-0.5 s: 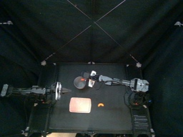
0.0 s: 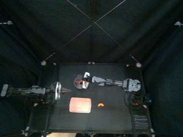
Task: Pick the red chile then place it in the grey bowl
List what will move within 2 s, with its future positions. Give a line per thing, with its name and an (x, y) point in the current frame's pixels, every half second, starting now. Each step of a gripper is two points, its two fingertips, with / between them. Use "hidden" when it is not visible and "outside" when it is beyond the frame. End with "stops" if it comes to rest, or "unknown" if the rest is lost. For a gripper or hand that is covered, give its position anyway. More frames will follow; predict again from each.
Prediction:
right gripper: (78, 82)/(79, 80) (90, 85)/(90, 82) (101, 87)/(101, 83) (112, 89)/(113, 85) (113, 90)/(113, 85)

